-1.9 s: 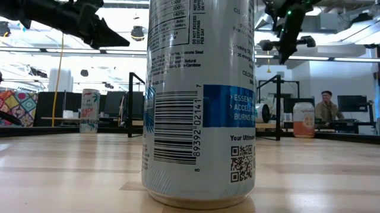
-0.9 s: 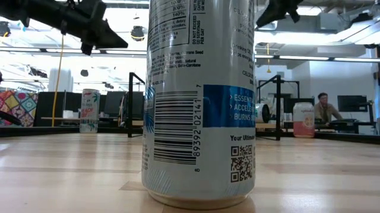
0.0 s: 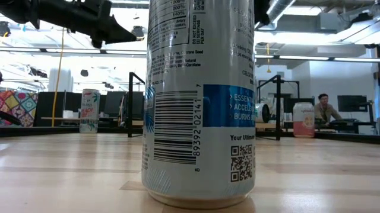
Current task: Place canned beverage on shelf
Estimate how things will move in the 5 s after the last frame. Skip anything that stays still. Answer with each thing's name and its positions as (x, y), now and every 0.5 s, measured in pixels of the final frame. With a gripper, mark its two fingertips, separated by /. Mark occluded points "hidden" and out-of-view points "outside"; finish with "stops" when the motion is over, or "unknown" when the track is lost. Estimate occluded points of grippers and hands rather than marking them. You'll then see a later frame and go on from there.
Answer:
white and pink peach Celsius can: (252, 113) (252, 113) (252, 113) (252, 113) (252, 113) (252, 113) (250, 113) (246, 112) (249, 99) (249, 99) hidden
robot's left gripper: (135, 38)/(135, 38) (141, 43)/(141, 43) (141, 43)/(141, 43) (141, 42)/(141, 42) (142, 40)/(142, 40) (141, 40)/(141, 40) (141, 42)/(141, 42) (141, 42)/(141, 42) (141, 42)/(141, 42) (142, 37)/(142, 37) (130, 29)/(130, 29)
robot's right gripper: (234, 41)/(234, 41) (243, 82)/(246, 82) (243, 97)/(251, 95) (244, 89)/(252, 89) (240, 96)/(249, 95) (236, 105)/(245, 101) (241, 114)/(249, 109) (237, 114)/(246, 113) (229, 105)/(237, 101) (217, 99)/(227, 96) (251, 19)/(262, 40)

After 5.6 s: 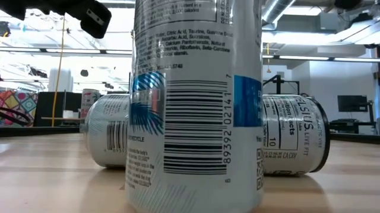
robot's left gripper: outside outside outside outside (113, 3)/(113, 3) (110, 12)/(110, 12) (112, 13)/(112, 13) stops
robot's right gripper: outside/(330, 11) outside/(319, 49) outside/(323, 65) outside/(348, 72) outside/(323, 83) outside/(321, 79) (295, 46)/(272, 74) (327, 61)/(297, 88) (314, 47)/(295, 86) (357, 89)/(320, 116) (347, 98)/(288, 121)

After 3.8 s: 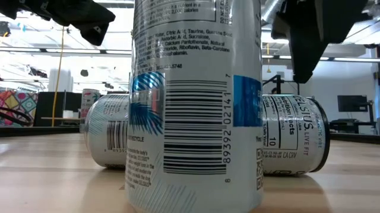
white and blue Celsius can: (195, 101) (195, 101) (194, 101) (191, 101) (179, 101) (174, 101) stops
white and blue Celsius can: (209, 133) (209, 133) (210, 134) (207, 133) (190, 132) (219, 112) (279, 80) (303, 68) (297, 81) (323, 88) (328, 89)
robot's left gripper: (114, 15)/(114, 15) (114, 14)/(114, 14) (114, 15)/(114, 15) (113, 17)/(113, 17) (112, 18)/(112, 18) (111, 17)/(111, 17) (111, 17)/(111, 17) (106, 21)/(106, 21) (104, 18)/(104, 18) (101, 16)/(101, 16) (101, 16)/(101, 16)
robot's right gripper: (325, 59)/(300, 89) (327, 49)/(302, 89) outside/(314, 114) (310, 170)/(265, 160) (247, 189)/(240, 168) (253, 158)/(249, 149) (359, 45)/(356, 64) (321, 43)/(341, 57) (300, 42)/(327, 59) (298, 49)/(330, 65) (270, 47)/(291, 69)

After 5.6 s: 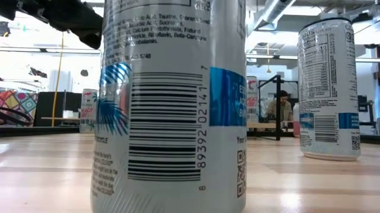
robot's left gripper: (109, 23)/(109, 23) (121, 30)/(121, 30) (118, 36)/(118, 36) (124, 43)/(124, 43) (123, 45)/(123, 45) (122, 47)/(122, 47) stops
robot's right gripper: outside/(281, 12) (237, 15)/(248, 21) (219, 62)/(229, 67) (211, 77)/(221, 80) (209, 86)/(219, 89) (210, 88)/(221, 90) (209, 88)/(220, 90) stops

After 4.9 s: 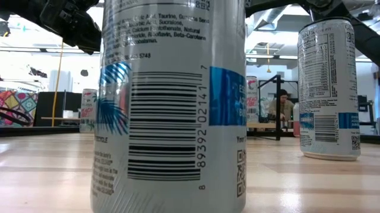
white and blue Celsius can: (171, 101) (171, 101) (171, 101) (171, 101) (171, 101) (171, 101) (171, 101) (169, 101) (167, 101) (163, 101) (160, 101)
robot's left gripper: (122, 49)/(122, 49) (129, 41)/(129, 41) (149, 30)/(149, 30) (180, 55)/(180, 55) (198, 75)/(198, 75) (208, 83)/(208, 83) (211, 86)/(211, 86) stops

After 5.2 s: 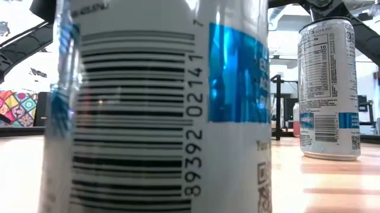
robot's left gripper: (212, 87)/(212, 87) (213, 87)/(213, 87) (212, 87)/(212, 87) (212, 88)/(212, 88) (210, 88)/(210, 88) (197, 76)/(197, 76) (182, 61)/(182, 61) (155, 46)/(155, 46) (139, 35)/(139, 35) (141, 39)/(141, 39) (141, 40)/(141, 40)
robot's right gripper: (207, 85)/(217, 88) (206, 84)/(215, 87) (209, 69)/(219, 73) (222, 65)/(230, 68) (227, 66)/(233, 68) (237, 59)/(242, 60) (232, 55)/(235, 58) (201, 59)/(203, 63) (182, 81)/(183, 82) (175, 87)/(175, 87) (170, 88)/(170, 88)

